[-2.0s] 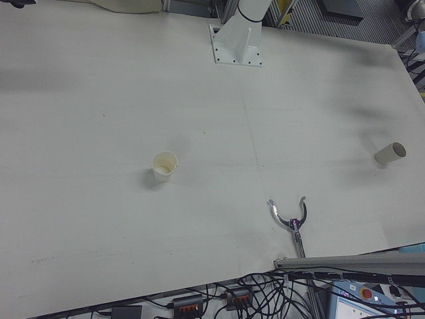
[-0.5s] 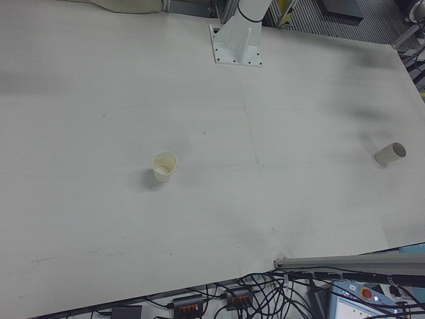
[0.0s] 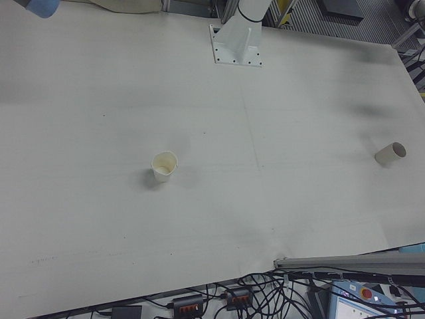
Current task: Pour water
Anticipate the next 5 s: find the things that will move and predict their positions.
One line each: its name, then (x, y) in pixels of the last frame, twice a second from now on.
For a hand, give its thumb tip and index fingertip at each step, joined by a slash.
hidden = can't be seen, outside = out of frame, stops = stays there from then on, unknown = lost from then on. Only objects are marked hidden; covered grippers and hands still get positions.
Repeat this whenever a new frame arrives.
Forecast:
right robot hand: outside outside outside outside (392, 121)/(424, 157) (391, 125)/(424, 159) (389, 130)/(424, 164) (387, 136)/(423, 168) (386, 138)/(423, 168) (384, 139)/(423, 168) (381, 143)/(417, 172)

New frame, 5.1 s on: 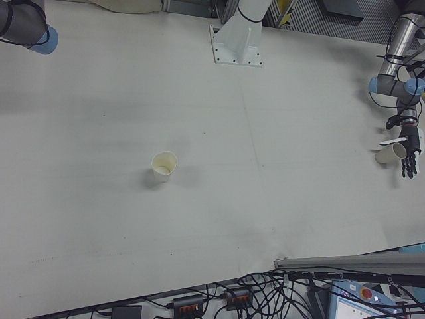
beige cylindrical cup: (390, 154) (390, 153) (390, 153) (391, 153) (393, 153) (396, 152) (400, 149) (403, 146) (405, 142) (406, 139) (406, 139)
left robot hand: outside outside outside outside outside outside outside (100, 145)/(31, 216) (134, 147)/(85, 206) (168, 148)/(139, 196) (178, 148)/(155, 193)
right robot hand: (380, 144)/(416, 173) (379, 143)/(412, 173) (378, 143)/(409, 172) (379, 143)/(407, 171) (384, 145)/(409, 171) (388, 146)/(410, 171) (394, 142)/(417, 168) (398, 138)/(421, 164) (399, 136)/(422, 161) (401, 133)/(423, 158) (401, 133)/(423, 157)

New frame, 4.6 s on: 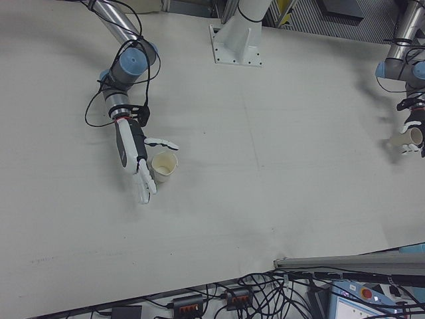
left robot hand: (178, 148)/(155, 193) (178, 148)/(155, 193) (178, 147)/(154, 193) (179, 147)/(154, 193) (178, 149)/(155, 194) (180, 151)/(162, 194) (181, 152)/(169, 190) (180, 153)/(175, 186) (181, 153)/(176, 185) stops

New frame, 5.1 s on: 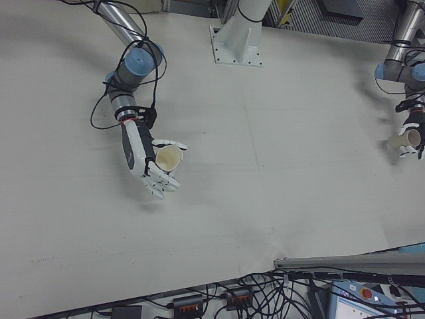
white paper cup stack: (168, 161) (177, 155) (189, 148) (211, 142) (231, 134) (250, 124) (268, 113) (275, 109) (276, 109) (269, 109) (233, 111)
beige cylindrical cup: (404, 140) (384, 144) (360, 145) (327, 140) (303, 135) (298, 133) (292, 130) (286, 126) (279, 123) (289, 123) (366, 138)
left robot hand: (187, 148)/(179, 186) (192, 144)/(192, 181) (202, 139)/(210, 174) (221, 135)/(239, 165) (240, 128)/(266, 153) (258, 116)/(290, 136) (276, 105)/(314, 118) (283, 101)/(323, 113) (284, 101)/(325, 114) (278, 101)/(315, 117) (243, 103)/(265, 126)
right robot hand: (398, 134)/(419, 159) (377, 137)/(391, 164) (352, 136)/(360, 166) (319, 129)/(321, 160) (296, 123)/(294, 154) (291, 121)/(288, 150) (285, 120)/(282, 146) (280, 117)/(276, 141) (273, 114)/(270, 137) (284, 114)/(281, 137) (361, 129)/(361, 155)

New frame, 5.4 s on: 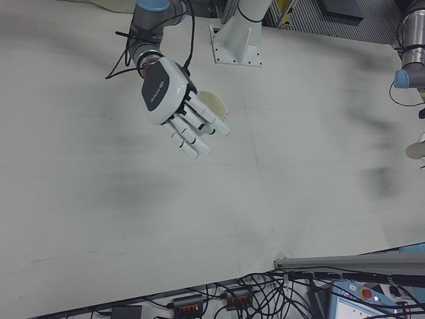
white paper cup stack: (207, 113) (108, 179) (40, 227) (43, 227) stops
beige cylindrical cup: (423, 150) hidden hidden hidden hidden (424, 131) (424, 130) (424, 130) (424, 128) (424, 125) (424, 122)
left robot hand: (216, 104)/(228, 133) (175, 128)/(160, 166) (146, 145)/(112, 190) (147, 145)/(113, 190) (148, 145)/(115, 191) (150, 146)/(118, 191) (153, 145)/(122, 190) (156, 144)/(125, 189) (157, 142)/(125, 189) (155, 141)/(120, 189) (154, 140)/(115, 189)
right robot hand: (419, 141)/(421, 168) outside outside outside outside (416, 128)/(424, 146) outside outside outside outside outside

